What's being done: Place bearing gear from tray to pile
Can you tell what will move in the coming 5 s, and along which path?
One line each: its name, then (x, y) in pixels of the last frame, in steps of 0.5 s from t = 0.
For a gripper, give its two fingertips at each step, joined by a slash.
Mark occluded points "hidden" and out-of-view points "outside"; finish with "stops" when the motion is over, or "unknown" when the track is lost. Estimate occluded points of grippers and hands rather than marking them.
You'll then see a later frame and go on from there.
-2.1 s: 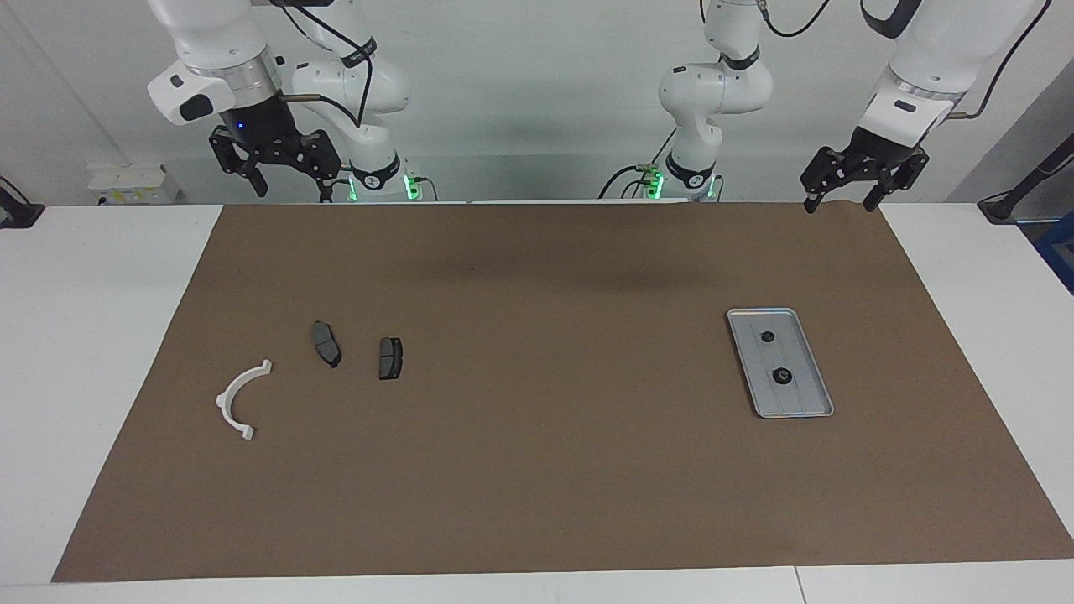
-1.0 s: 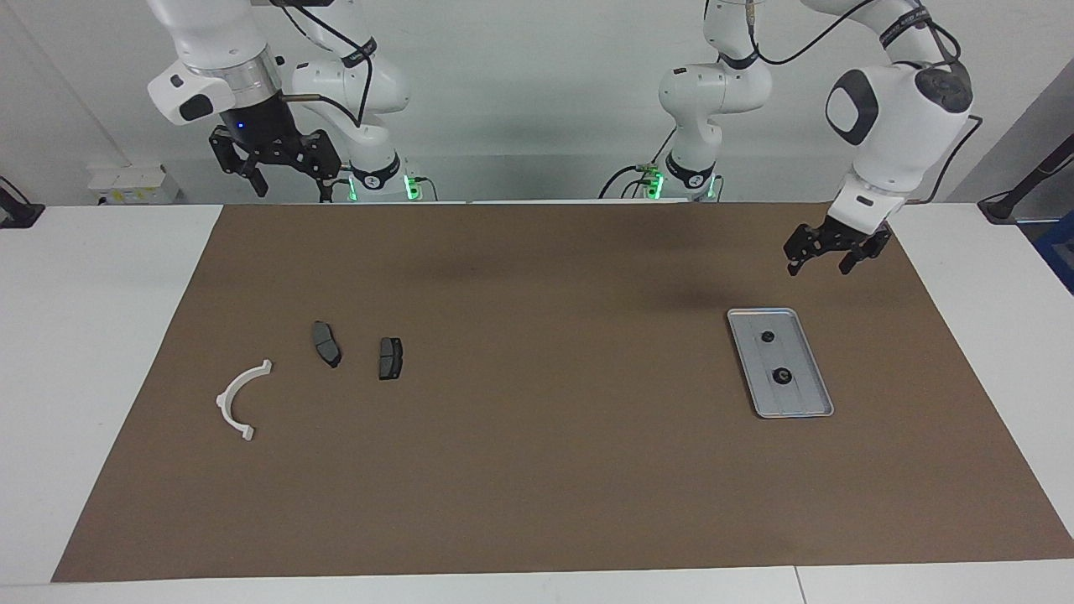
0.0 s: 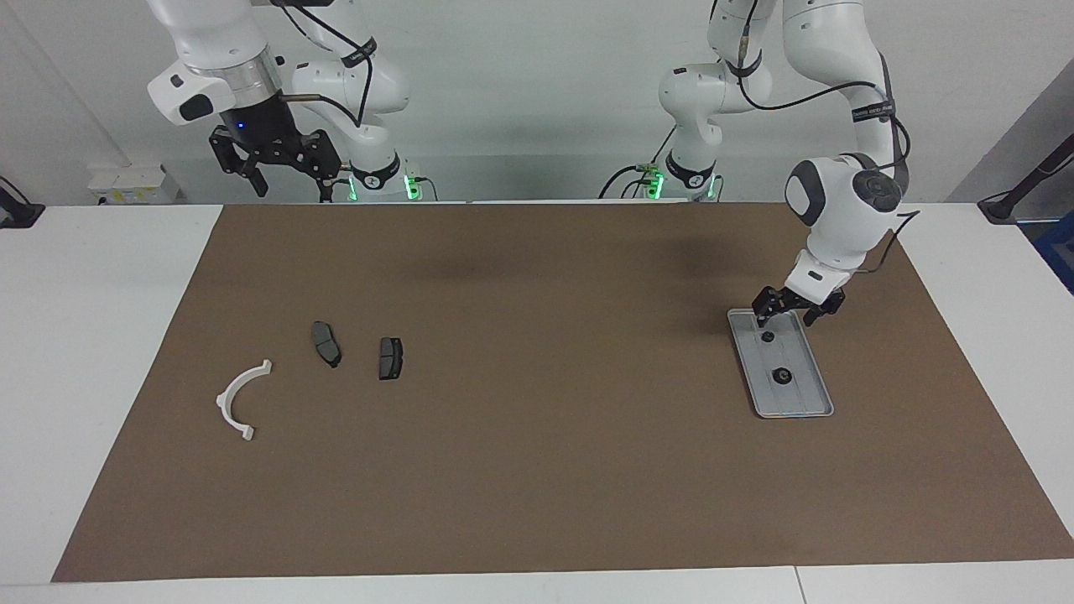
small black bearing gear: (767, 336) (767, 336) (767, 336) (767, 336) (769, 332) (736, 317) (625, 325) (570, 349) (574, 357) stops
robot's left gripper: (763, 326)/(806, 324) (754, 326)/(796, 324) (748, 330)/(789, 329) (746, 338)/(781, 337) (763, 338)/(775, 337) (761, 313)/(773, 312) (596, 317)/(607, 313) (567, 360)/(577, 355) (568, 364)/(581, 359) (644, 330)/(688, 316) (804, 310)/(853, 304)
robot's right gripper: (265, 192)/(325, 196) (265, 192)/(325, 196) (265, 192)/(325, 196) (265, 192)/(325, 196) (265, 192)/(325, 196) (265, 192)/(325, 196) (265, 192)/(325, 196) (265, 192)/(325, 195) (263, 192)/(323, 195) (277, 206)/(336, 211) (402, 260)/(452, 272)

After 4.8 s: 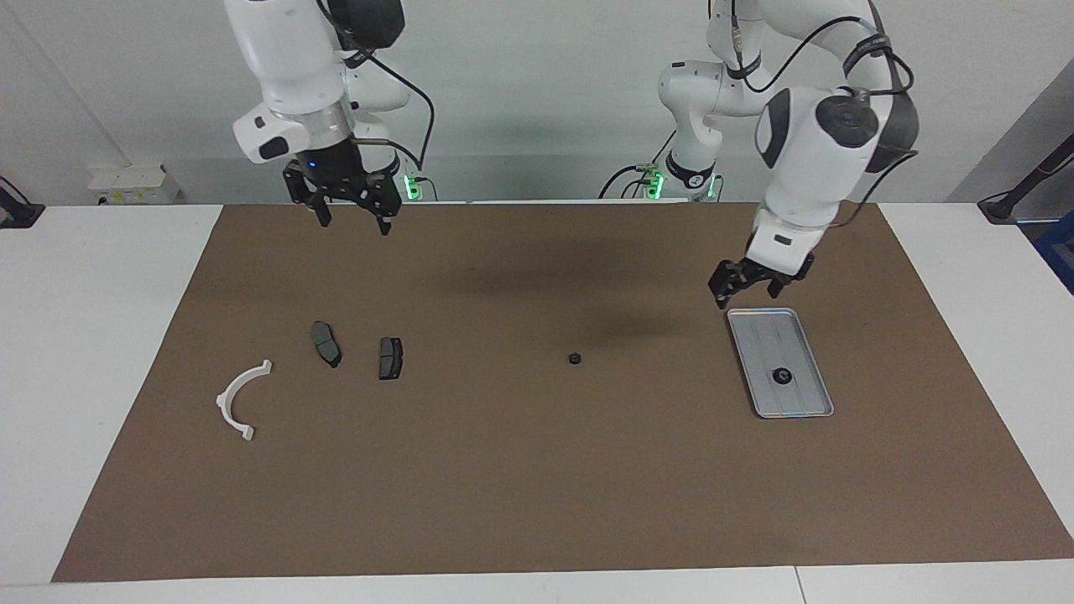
small black bearing gear: (574, 357) (574, 357) (574, 357) (574, 357) (574, 357) (574, 357) (574, 357) (509, 371) (415, 391) (321, 411) (297, 430)
large black bearing gear: (782, 376) (782, 376) (782, 376) (782, 376) (782, 376) (782, 376) (782, 376) (742, 362) (684, 343) (626, 324) (577, 342)
robot's left gripper: (745, 305)/(793, 296) (818, 331)/(867, 327) (796, 361)/(842, 357) (779, 363)/(823, 359) (775, 370)/(819, 367) (769, 377)/(812, 374) (766, 380)/(803, 378) (776, 378)/(792, 377) (791, 335)/(808, 333) (602, 327)/(619, 321) (571, 363)/(586, 358)
robot's right gripper: (348, 230)/(401, 239) (462, 289)/(508, 302) (527, 321)/(570, 338) (545, 345)/(586, 363) (551, 345)/(587, 361) (558, 352)/(584, 363) (562, 358)/(582, 366) (549, 364)/(559, 369) (403, 390)/(416, 392) (284, 419)/(298, 418) (292, 440)/(305, 439)

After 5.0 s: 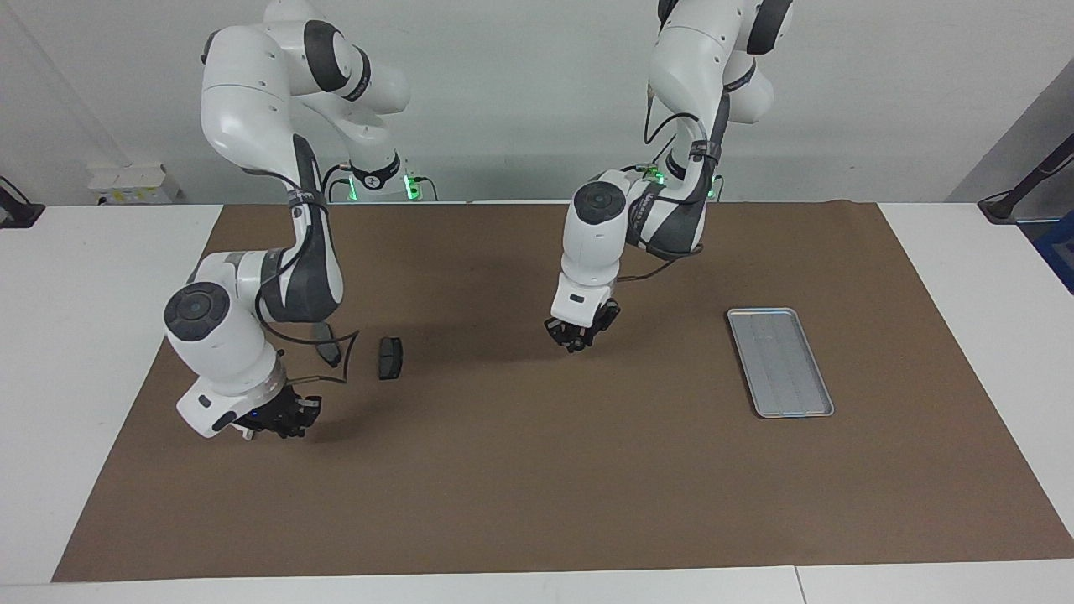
large black bearing gear: (574, 344) (577, 358) (577, 361) (577, 361) (577, 361) (577, 361) (577, 361) (577, 361) (577, 361) (577, 361) (552, 366)
robot's left gripper: (571, 364)/(586, 359) (570, 370)/(584, 364) (569, 371)/(593, 362) (671, 325)/(715, 308) (867, 237)/(916, 225) (851, 216)/(900, 207) (838, 211)/(890, 206) (825, 211)/(879, 206) (823, 212)/(876, 208) (816, 221)/(869, 217) (817, 220)/(870, 217)
robot's right gripper: (293, 441)/(306, 440) (295, 443)/(317, 441) (310, 406)/(364, 402) (439, 341)/(489, 354) (519, 311)/(563, 330) (546, 341)/(586, 361) (555, 351)/(594, 370) (563, 360)/(592, 373) (567, 364)/(589, 374) (571, 365)/(586, 372) (485, 383)/(503, 388)

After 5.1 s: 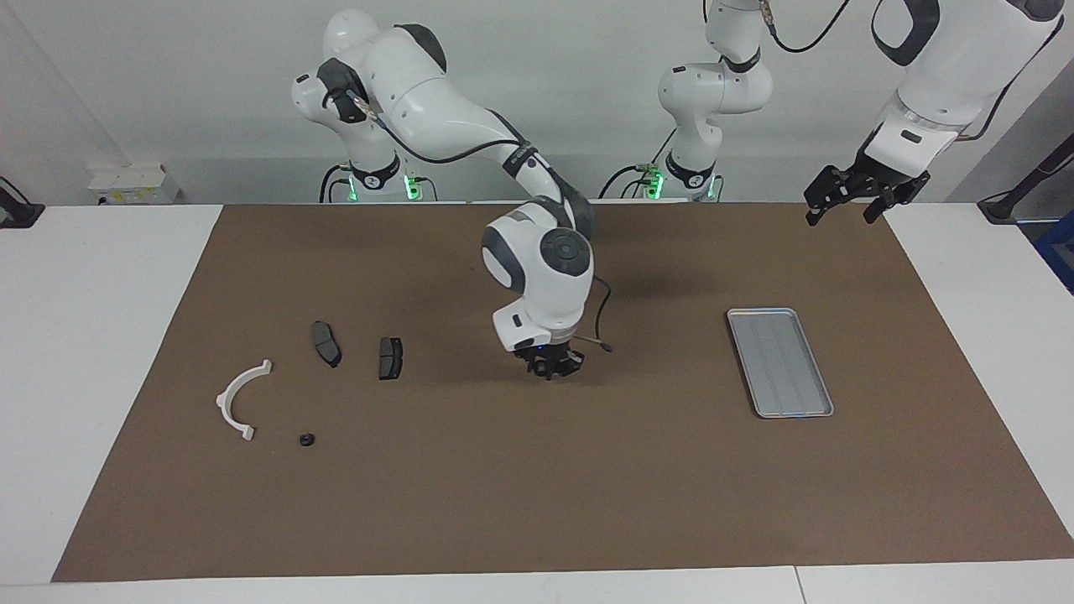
large black bearing gear: (545, 367) (417, 409) (361, 430) stops
robot's right gripper: (444, 391)/(463, 395) (341, 425)/(361, 425) (350, 436)/(369, 436) (341, 428)/(380, 427) (317, 408)/(370, 407) (299, 367)/(356, 367) (285, 249)/(346, 247) (289, 205)/(349, 202) (284, 205)/(344, 202) stops

